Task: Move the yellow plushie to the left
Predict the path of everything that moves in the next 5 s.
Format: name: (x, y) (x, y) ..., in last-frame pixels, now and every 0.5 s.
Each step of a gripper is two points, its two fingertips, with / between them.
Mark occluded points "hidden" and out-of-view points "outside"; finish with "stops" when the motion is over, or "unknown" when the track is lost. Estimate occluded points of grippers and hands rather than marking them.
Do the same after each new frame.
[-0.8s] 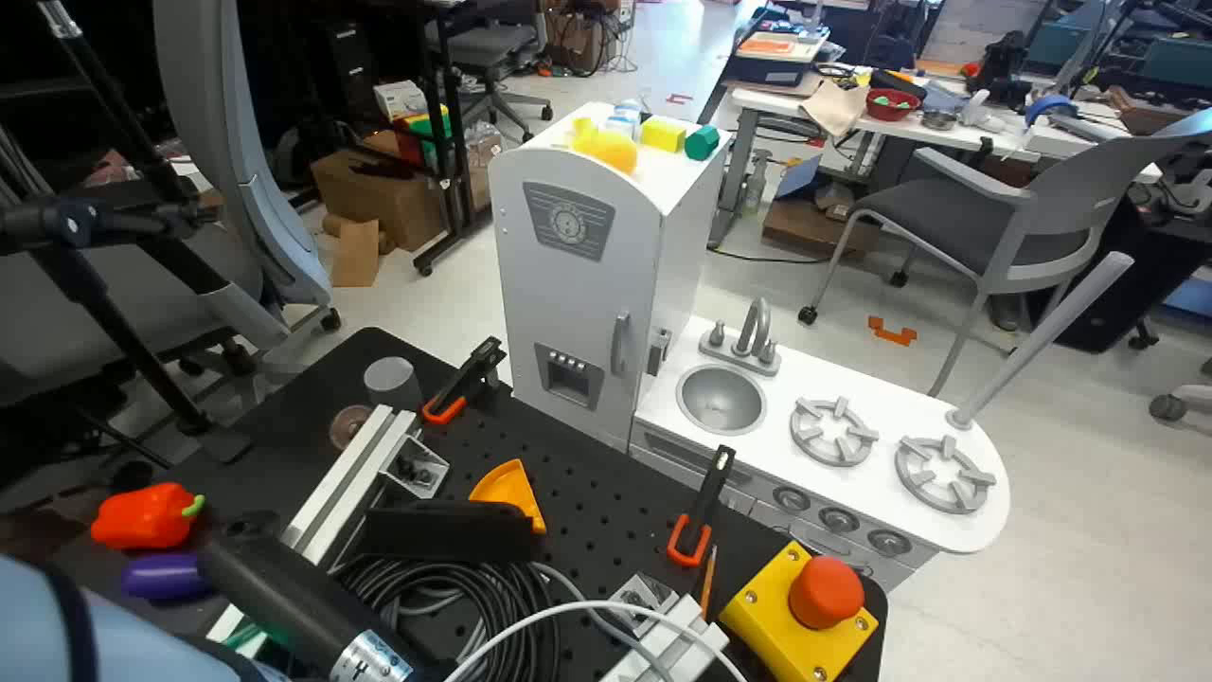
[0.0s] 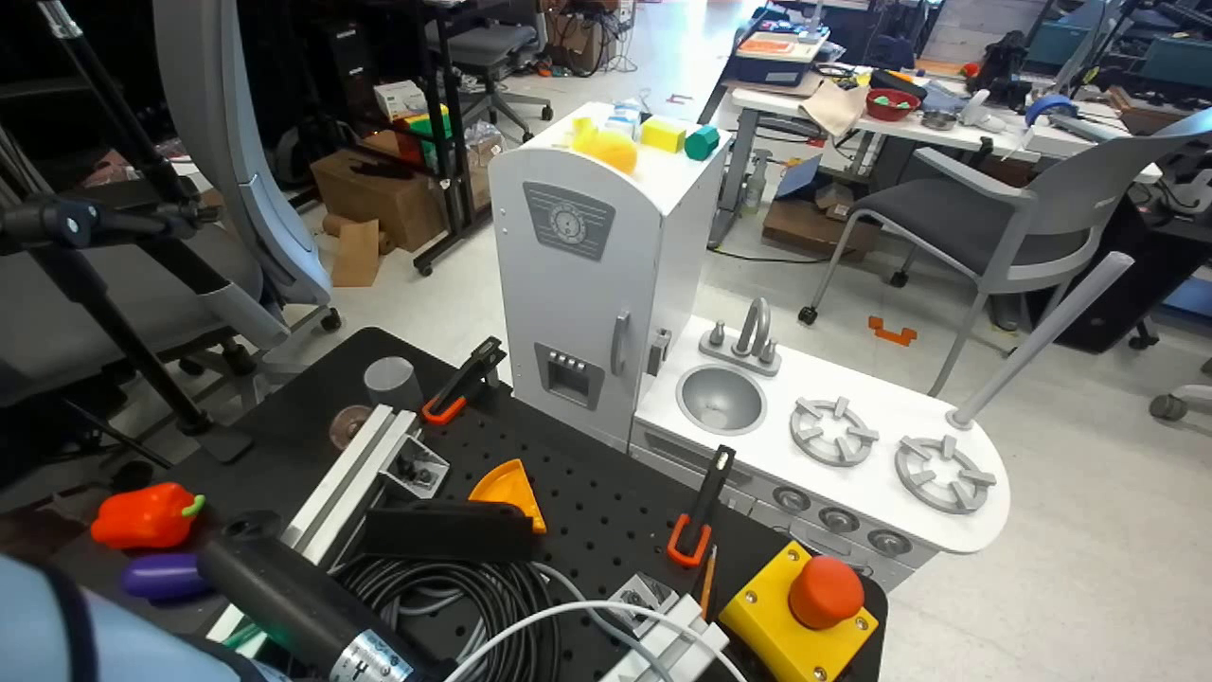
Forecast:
yellow plushie: (608, 152) (608, 152) (608, 152) (608, 152) (608, 152) (608, 152) (609, 149) (597, 138) (571, 125) (552, 126) (547, 135)
gripper: outside (646, 22)/outside (647, 76)/(574, 53) (635, 117)/(572, 93) (635, 146)/(576, 122) (641, 161)/(585, 136) (632, 159)/(604, 146) (609, 144)/(597, 138) (579, 124)/(567, 119) (562, 130)/(550, 125) (558, 145)/(547, 139)

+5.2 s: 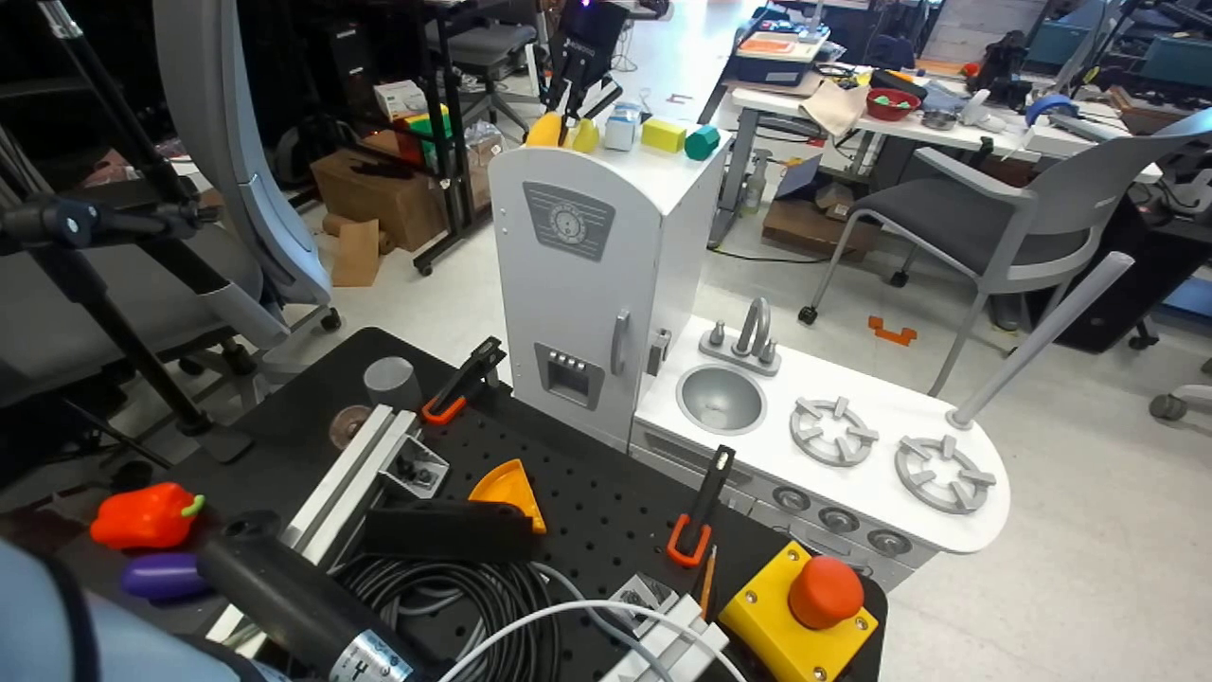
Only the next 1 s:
gripper: (559, 143)/(547, 138) (578, 139)/(536, 121) (594, 117)/(537, 95)

